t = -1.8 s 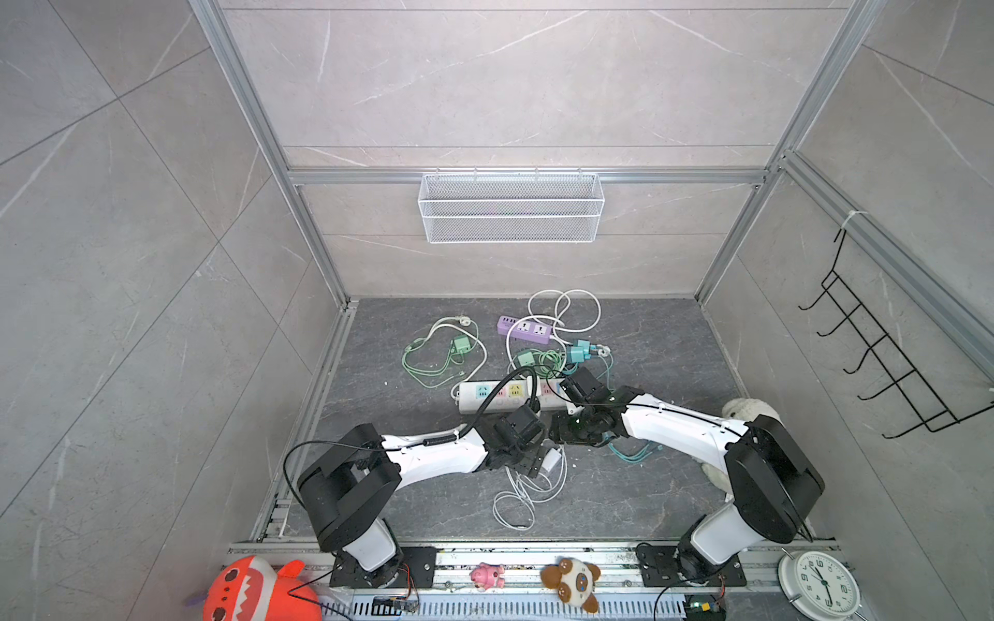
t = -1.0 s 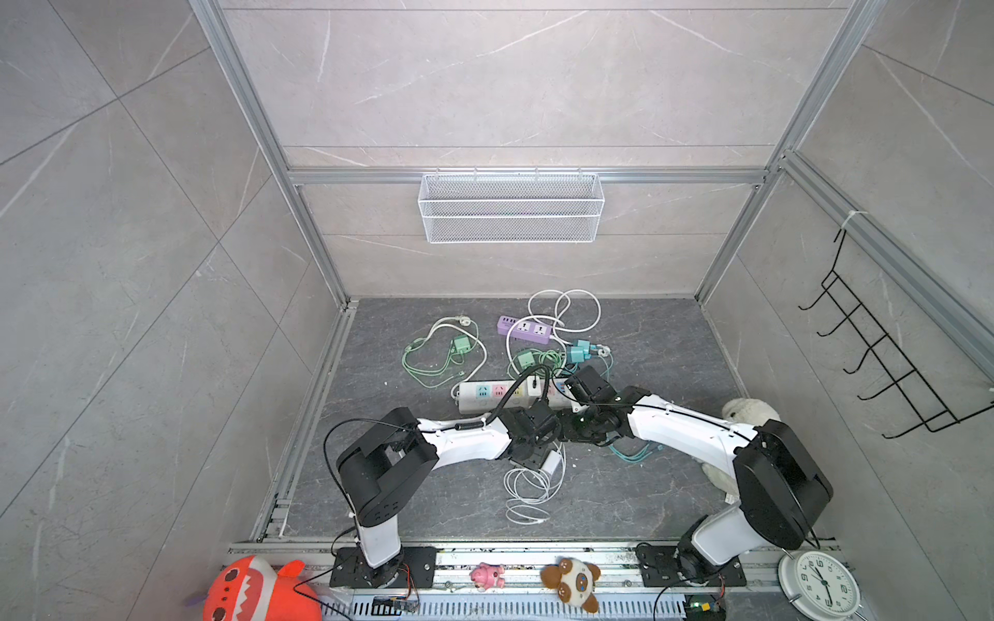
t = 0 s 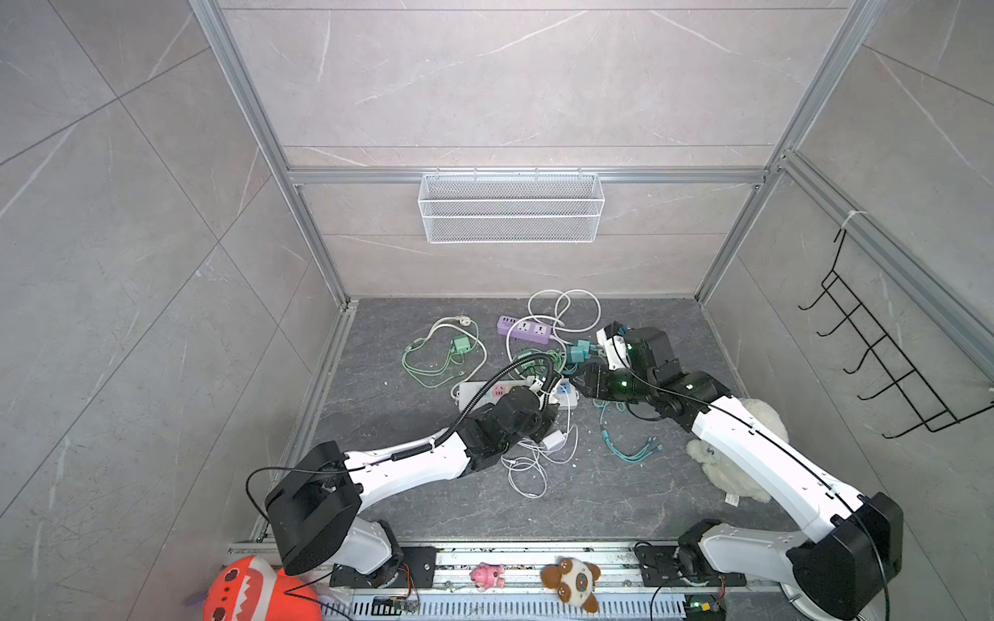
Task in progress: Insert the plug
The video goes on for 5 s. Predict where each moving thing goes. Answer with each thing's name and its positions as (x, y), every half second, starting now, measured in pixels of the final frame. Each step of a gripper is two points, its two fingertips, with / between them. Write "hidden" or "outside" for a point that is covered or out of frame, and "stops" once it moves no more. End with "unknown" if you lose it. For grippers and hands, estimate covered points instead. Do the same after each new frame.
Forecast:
white charger with cable: (540, 458) (544, 458) (544, 461) (545, 461) (559, 460) (561, 455) stops
robot's left gripper: (540, 392)/(556, 405) (553, 387)/(568, 401) (554, 386)/(568, 400) (544, 375)/(572, 403) (497, 367)/(530, 385) (454, 405)/(482, 408) (454, 422)/(480, 422) (452, 409)/(476, 407) (462, 392)/(485, 390) (467, 387)/(492, 386) (467, 379)/(493, 377)
robot's right gripper: (570, 379)/(586, 381) (558, 386)/(573, 388) (552, 394)/(564, 395) (556, 397)/(564, 397) (564, 373)/(572, 373) (568, 360)/(577, 359) (563, 360)/(572, 359) (573, 387)/(582, 387) (580, 379)/(588, 377) (559, 391)/(567, 387) (552, 395)/(559, 390)

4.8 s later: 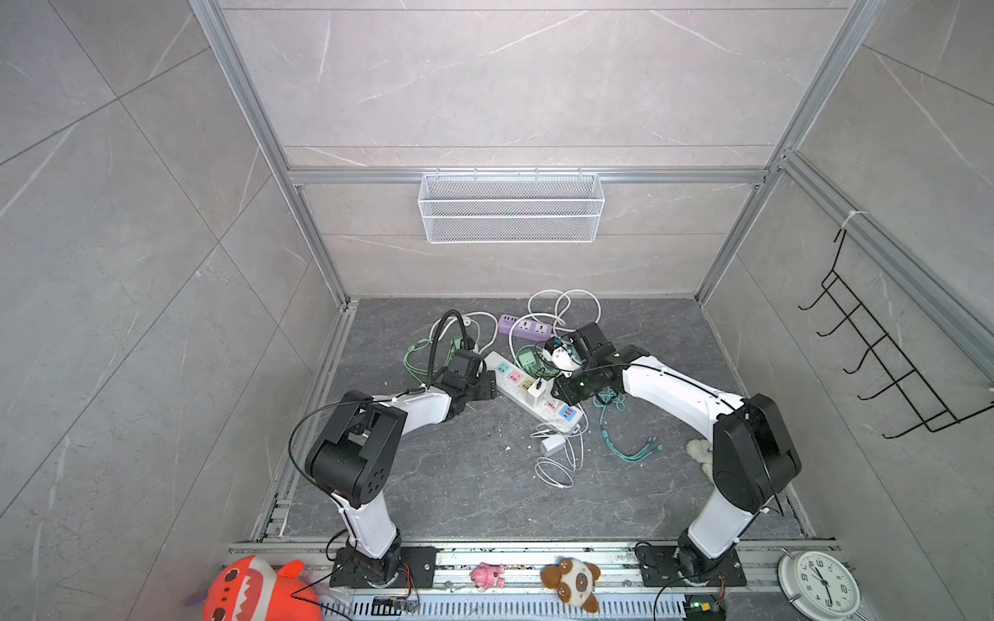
robot's left gripper: (467, 382)/(493, 380) (464, 378)/(491, 377) (460, 380)/(487, 378) (453, 373)/(482, 372) (453, 369)/(483, 368) (462, 386)/(493, 389) (504, 411)/(534, 429) (528, 444)/(549, 466) (535, 429)/(555, 455) (544, 435)/(557, 451) (538, 438)/(545, 448)
robot's right gripper: (553, 394)/(560, 389) (552, 396)/(558, 391) (552, 398)/(558, 392) (551, 402)/(557, 396) (548, 407)/(558, 399) (536, 410)/(554, 397) (565, 386)/(590, 382) (574, 391)/(597, 390) (583, 397)/(605, 397) (590, 397)/(613, 397) (581, 400)/(602, 401)

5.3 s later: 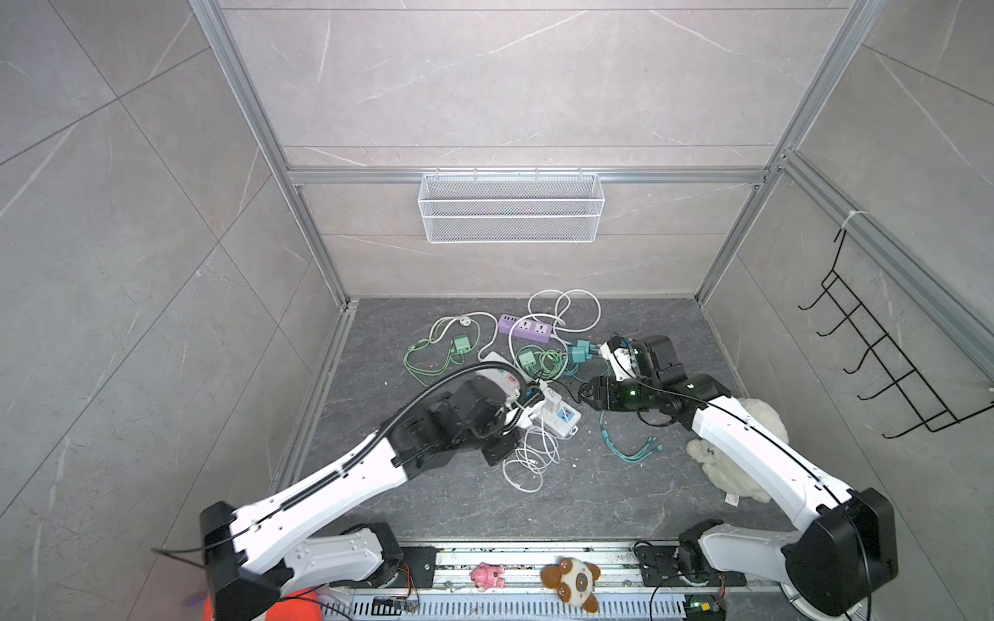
white charger with cable: (530, 452) (523, 455) (529, 451) (531, 452) (531, 454) (531, 455) (528, 451) (527, 436) (528, 420) stops
robot's left gripper: (516, 420)/(524, 434) (531, 410)/(538, 422) (503, 401)/(520, 418) (502, 418)/(522, 436) (502, 428)/(524, 448) (503, 435)/(523, 454) (503, 436)/(518, 450) (499, 423)/(514, 437) (504, 402)/(520, 416) stops
robot's right gripper: (579, 395)/(598, 395) (573, 386)/(585, 384) (572, 395)/(586, 394) (572, 400)/(587, 399) (572, 400)/(587, 399) (572, 401)/(587, 399) (573, 403)/(588, 402) (573, 399)/(587, 398) (546, 389)/(551, 390) (527, 388)/(535, 391) (525, 390)/(535, 392)

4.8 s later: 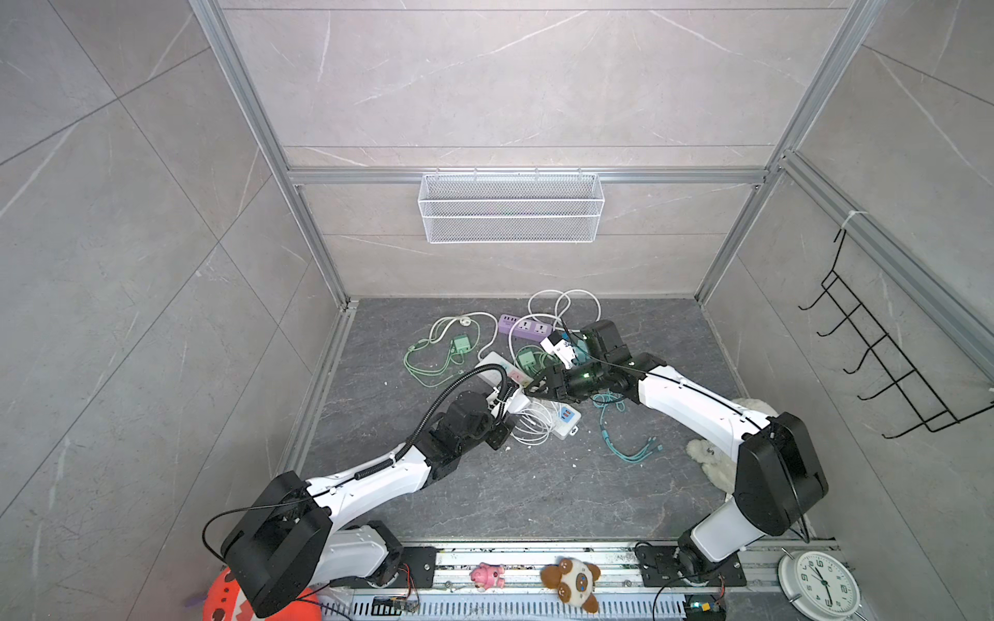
white charger with cable: (531, 415) (531, 415) (531, 415) (530, 416) (528, 421) (526, 424) (525, 424) (528, 423) (544, 409) (552, 423) (550, 435)
robot's left gripper: (503, 400)/(519, 414) (504, 400)/(520, 414) (505, 400)/(521, 414) (504, 399)/(520, 414) (504, 400)/(520, 414) (504, 401)/(520, 416) (501, 403)/(517, 417) (497, 392)/(523, 414) (483, 384)/(515, 409) (461, 351)/(493, 365) (467, 327)/(492, 334)
robot's right gripper: (525, 392)/(535, 395) (522, 397)/(532, 398) (521, 398)/(537, 398) (513, 399)/(525, 400) (514, 399)/(524, 400) (511, 399)/(524, 400) (512, 402)/(520, 402) (511, 406)/(519, 406) (540, 382)/(549, 383) (568, 379)/(577, 379) (535, 410)/(544, 409)

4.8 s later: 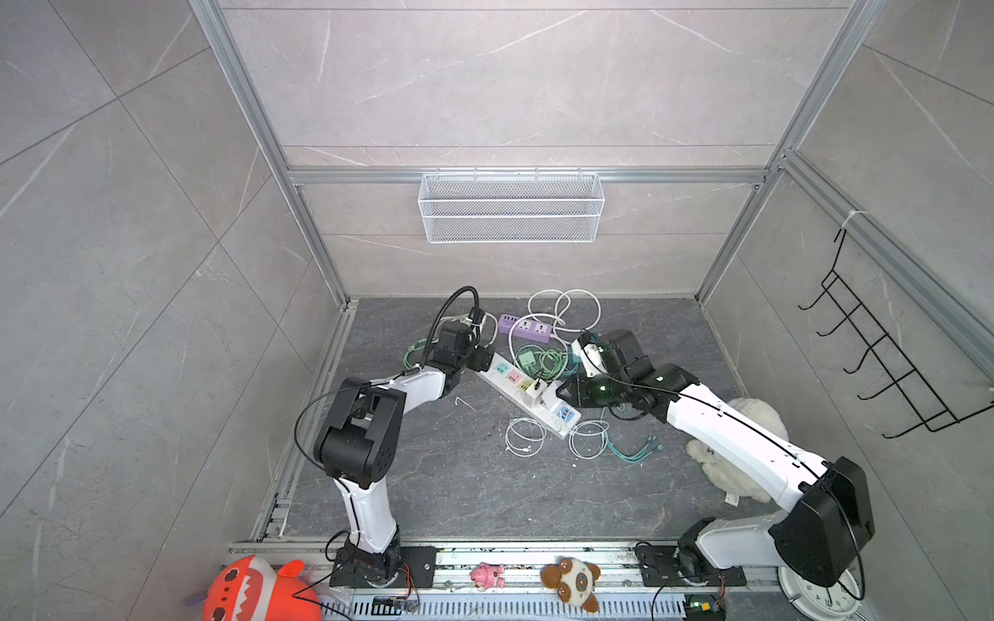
white charger with cable: (556, 430) (547, 437) (548, 438) (563, 433) (573, 435) stops
robot's left gripper: (465, 337)/(492, 348) (479, 325)/(500, 331) (486, 344)/(507, 351) (476, 361)/(495, 367) (472, 387)/(493, 393) stops
robot's right gripper: (558, 394)/(567, 394) (531, 412)/(540, 412) (534, 411)/(543, 412) (553, 405)/(562, 406) (563, 396)/(573, 396) (539, 400)/(549, 398) (532, 389)/(542, 386) stops

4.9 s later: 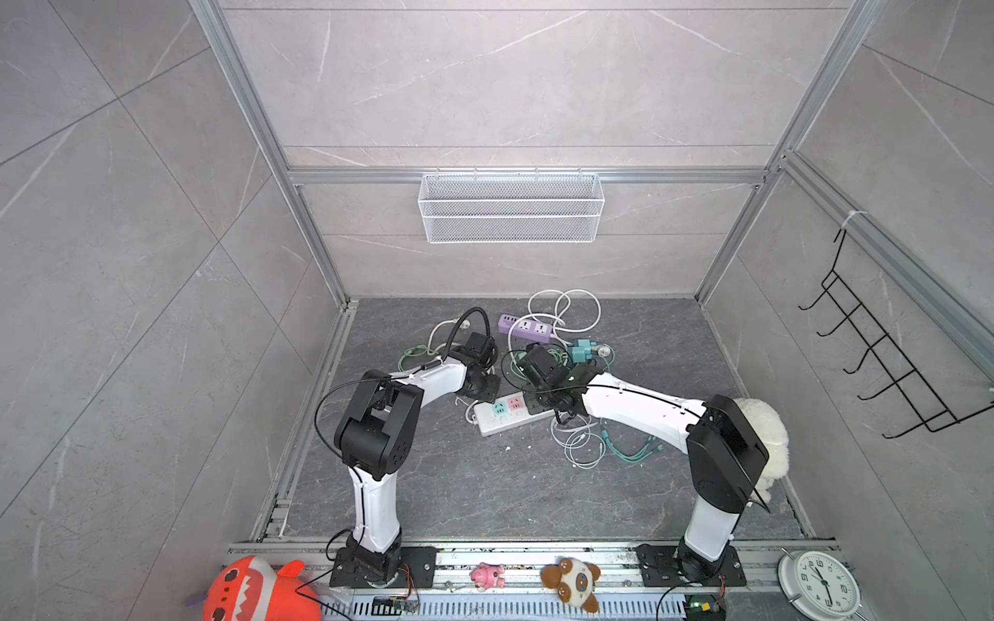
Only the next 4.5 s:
robot's left gripper: (476, 390)/(496, 395) (474, 390)/(494, 395) (459, 374)/(489, 380) (433, 384)/(467, 385) (449, 377)/(477, 380) (453, 374)/(475, 376) (449, 383)/(468, 383) (446, 383)/(461, 380) (465, 373)/(476, 362) (478, 371)/(486, 358)
robot's right gripper: (533, 396)/(543, 393) (532, 399)/(541, 396) (531, 402)/(541, 399) (525, 406)/(541, 401) (525, 409)/(544, 403) (534, 403)/(554, 398) (534, 401)/(554, 396) (533, 403)/(553, 398) (508, 398)/(523, 396) (480, 390)/(495, 389)

